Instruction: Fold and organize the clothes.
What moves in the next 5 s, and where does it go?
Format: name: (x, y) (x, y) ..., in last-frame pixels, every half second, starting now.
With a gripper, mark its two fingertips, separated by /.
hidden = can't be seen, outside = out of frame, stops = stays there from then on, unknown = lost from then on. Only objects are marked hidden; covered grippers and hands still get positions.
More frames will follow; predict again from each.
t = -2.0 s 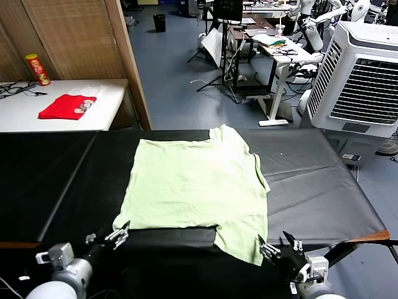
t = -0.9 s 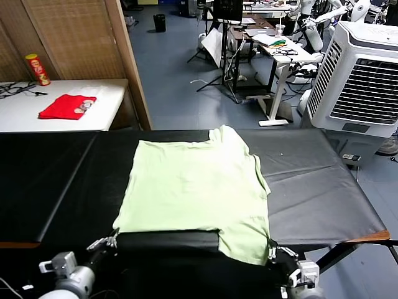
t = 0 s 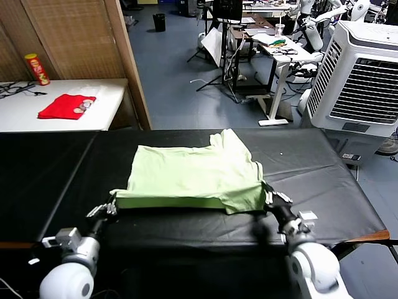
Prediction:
light green shirt: (196, 176) (196, 173) (196, 173) (196, 173) (194, 175) (193, 182) (192, 191) (191, 201) stops
robot's left gripper: (116, 194)/(118, 193) (118, 189)/(120, 189) (110, 194)/(131, 193) (117, 204)/(135, 203) (122, 204)/(124, 204) (115, 214)/(117, 214) (111, 236)/(113, 236) (95, 240)/(115, 242) (93, 193)/(118, 192) (114, 168)/(134, 167) (121, 165)/(139, 163)
robot's right gripper: (256, 176)/(255, 176) (254, 167)/(252, 167) (268, 185)/(247, 189) (258, 196)/(249, 198) (258, 200)/(257, 201) (265, 216)/(263, 217) (267, 231)/(265, 231) (279, 218)/(256, 225) (276, 163)/(254, 167) (253, 148)/(234, 150) (242, 155)/(229, 156)

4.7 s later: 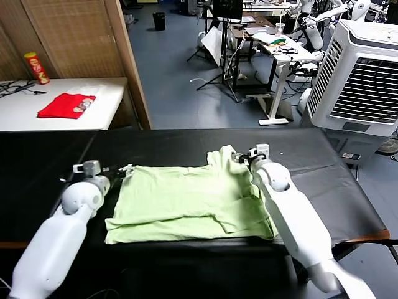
light green shirt: (191, 201) (190, 198) (190, 195) (188, 192) (188, 195) (190, 201) (191, 204) (191, 204) (191, 204) (191, 202) (193, 199)
robot's left gripper: (117, 166)/(136, 164) (127, 165)/(136, 164) (130, 161)/(132, 161) (123, 152)/(125, 152) (118, 170)/(119, 170) (113, 191)/(115, 192) (111, 210)/(119, 211) (101, 194)/(124, 193) (111, 192)/(128, 189) (121, 189)/(122, 189) (117, 178)/(125, 178)
robot's right gripper: (248, 151)/(229, 153) (237, 157)/(233, 157) (236, 150)/(234, 150) (242, 147)/(240, 147) (256, 160)/(254, 160) (256, 178)/(254, 179) (261, 187)/(251, 189) (273, 167)/(251, 171) (255, 171)/(241, 174) (251, 174)/(249, 174) (259, 171)/(248, 173)

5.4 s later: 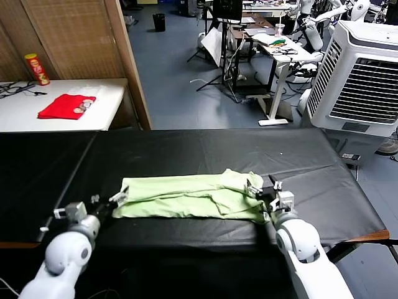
light green shirt: (194, 197) (187, 196) (175, 196) (151, 195) (170, 194) (170, 196) (172, 196) (173, 196) (174, 195) (169, 195) (117, 184)
robot's left gripper: (108, 190)/(129, 187) (124, 203)/(133, 202) (101, 194)/(104, 194) (99, 185)/(102, 185) (175, 186)/(178, 186) (187, 192)/(203, 192) (135, 190)/(157, 190) (129, 196)/(149, 191) (138, 198)/(151, 188) (142, 191)/(144, 190) (92, 178)/(94, 178)
robot's right gripper: (268, 175)/(246, 179) (267, 175)/(244, 179) (268, 173)/(245, 177) (271, 177)/(247, 180) (281, 182)/(257, 184) (265, 178)/(242, 182) (215, 177)/(194, 187) (218, 175)/(198, 184) (224, 171)/(201, 179) (227, 174)/(205, 181) (239, 174)/(215, 181)

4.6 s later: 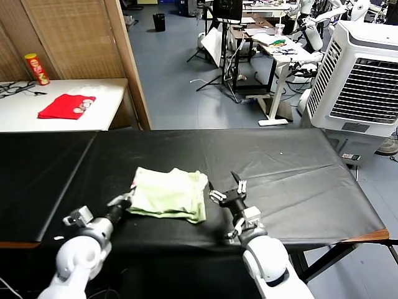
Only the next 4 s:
light green shirt: (169, 194) (104, 182) (108, 183) (129, 187) (150, 191) (155, 191) (172, 187) (176, 186) (176, 186)
robot's left gripper: (138, 190)/(139, 189) (75, 171)/(78, 171) (94, 164)/(97, 164) (159, 177)/(162, 177) (174, 190)/(197, 195) (148, 196)/(172, 198) (138, 201)/(162, 202) (123, 204)/(148, 204) (101, 234)/(129, 235)
robot's right gripper: (230, 174)/(207, 182) (239, 175)/(216, 181) (242, 178)/(219, 185) (250, 183)/(227, 189) (225, 193)/(204, 197) (194, 195)/(180, 197) (207, 180)/(203, 182) (250, 184)/(227, 192) (290, 229)/(261, 233)

